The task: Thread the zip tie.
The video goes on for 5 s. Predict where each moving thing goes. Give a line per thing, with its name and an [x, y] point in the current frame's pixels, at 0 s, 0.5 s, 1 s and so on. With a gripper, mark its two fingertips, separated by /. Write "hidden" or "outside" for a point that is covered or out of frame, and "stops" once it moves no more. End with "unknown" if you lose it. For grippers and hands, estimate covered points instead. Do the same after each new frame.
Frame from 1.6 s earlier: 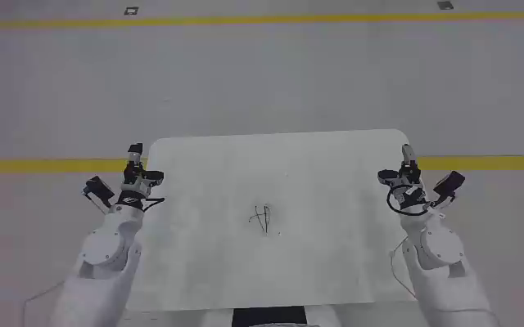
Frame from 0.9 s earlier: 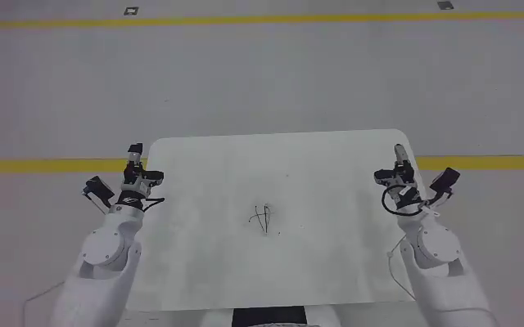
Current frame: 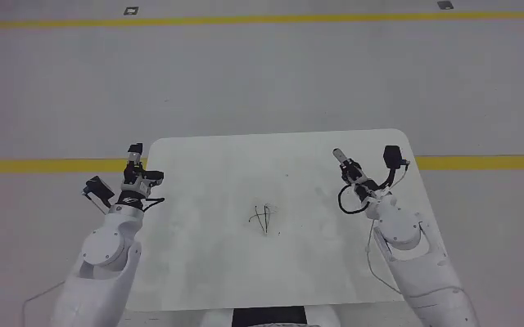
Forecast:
robot's right gripper: [334, 148]/[348, 171] [319, 149]/[337, 170] [280, 166]/[311, 178] [269, 168]/[302, 174] [254, 182]/[290, 177] [244, 200]/[282, 184] [244, 210]/[282, 192] [233, 218]/[270, 195] stops

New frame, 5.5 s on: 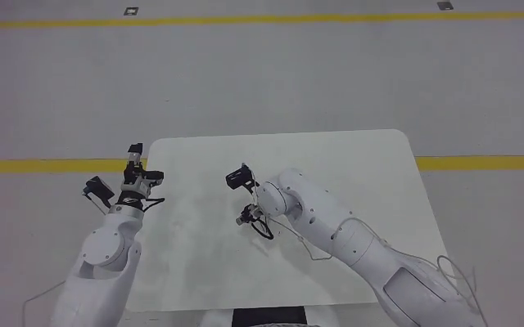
robot's right gripper: [235, 224]/[271, 201] [235, 231]/[265, 199] [240, 234]/[262, 197] [243, 241]/[259, 200] [251, 231]/[263, 195] [259, 223]/[262, 209] [261, 221]/[263, 212] [260, 221]/[261, 213] [260, 218]/[261, 212] [261, 217]/[262, 214] [260, 213]/[261, 213]

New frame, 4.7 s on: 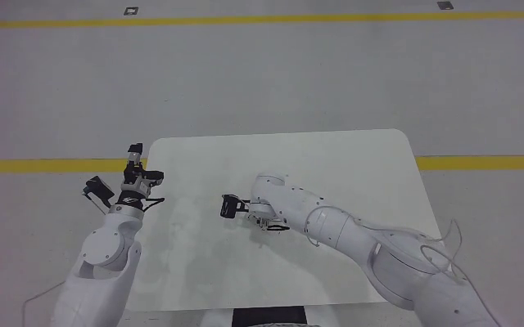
black zip tie: [259, 216] [258, 211] [257, 204] [255, 193] [254, 188] [241, 163] [229, 146] [223, 139] [221, 131] stops
robot's left gripper: [156, 173]/[137, 145] [156, 173]/[137, 145] [156, 173]/[137, 145] [156, 173]/[137, 145] [156, 173]/[137, 145] [156, 173]/[137, 145] [156, 173]/[137, 145] [156, 173]/[137, 145] [156, 173]/[137, 145] [156, 167]/[142, 142] [139, 141]/[182, 154]
robot's right gripper: [261, 215]/[262, 214] [259, 211]/[259, 211] [259, 207]/[260, 207] [256, 191]/[256, 191] [256, 191]/[256, 191] [247, 173]/[248, 172] [227, 146]/[227, 146] [222, 145]/[222, 145] [219, 132]/[220, 132] stops

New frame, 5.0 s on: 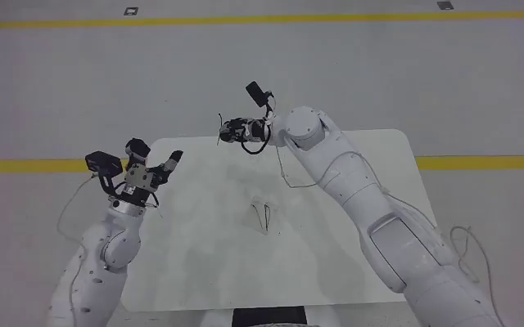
black zip tie: [220, 128] [216, 127] [213, 130] [208, 132] [204, 135] [203, 137] [201, 135] stops
robot's left gripper: [139, 141]/[182, 154] [154, 138]/[202, 168] [151, 134]/[198, 165] [155, 128]/[196, 161] [164, 131]/[200, 166] [167, 131]/[202, 165] [184, 139]/[194, 149] [186, 139]/[197, 151] [191, 144]/[195, 147] [192, 146]/[192, 146] [191, 143]/[192, 143]
robot's right gripper: [218, 130]/[219, 130] [215, 129]/[216, 129] [211, 132]/[211, 132] [207, 133]/[207, 134] [204, 135]/[205, 136] [201, 139]/[201, 139] [200, 136]/[200, 136] [199, 136]/[199, 136] [199, 136]/[199, 136] [199, 137]/[199, 137] [199, 113]/[223, 139]

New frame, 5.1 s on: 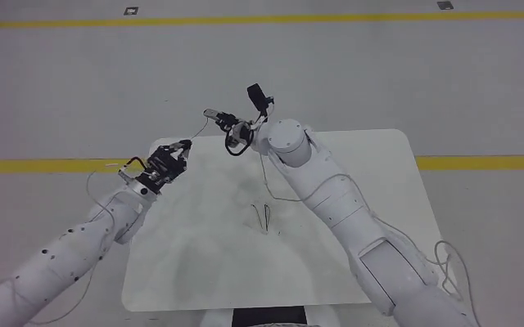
black zip tie: [197, 134] [194, 136] [198, 138] [201, 140] [201, 143] [197, 143] [193, 143] [193, 150] [192, 157] stops
robot's left gripper: [190, 140]/[190, 141] [186, 143]/[186, 143] [187, 142]/[187, 142] [193, 147]/[193, 147] [197, 147]/[197, 147] [182, 150]/[181, 149] [178, 149]/[178, 149] [173, 163]/[173, 162] stops
robot's right gripper: [203, 110]/[229, 138] [217, 108]/[240, 137] [226, 111]/[241, 140] [225, 122]/[232, 156] [238, 122]/[240, 157] [243, 122]/[242, 158] [243, 122]/[242, 158] [229, 124]/[226, 164] [223, 122]/[218, 164] [215, 129]/[209, 167] [205, 147]/[204, 156]

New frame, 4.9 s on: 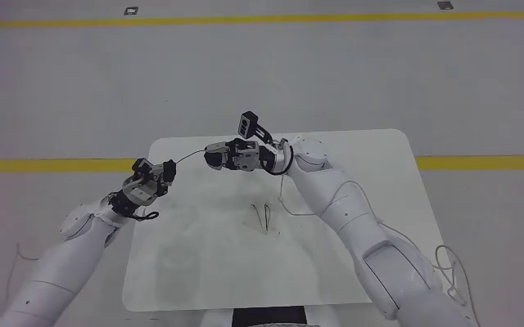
black zip tie: [190, 155] [191, 155] [191, 155] [192, 153] [196, 155] [198, 158] [194, 161] [188, 165] [184, 168] [185, 172] [189, 178]
robot's left gripper: [176, 165]/[176, 164] [176, 165]/[176, 164] [176, 165]/[176, 164] [176, 165]/[176, 164] [180, 163]/[174, 158] [192, 180]/[152, 147] [194, 184]/[155, 150] [199, 187]/[159, 153] [203, 186]/[162, 152] [203, 187]/[169, 157] [203, 188]/[186, 169]
robot's right gripper: [205, 147]/[204, 155] [206, 148]/[205, 157] [207, 148]/[206, 154] [207, 150]/[207, 151] [209, 149]/[209, 150] [205, 153]/[205, 154] [204, 154]/[204, 155] [193, 161]/[193, 162] [190, 164]/[190, 165] [193, 168]/[193, 169] [195, 174]/[195, 174]

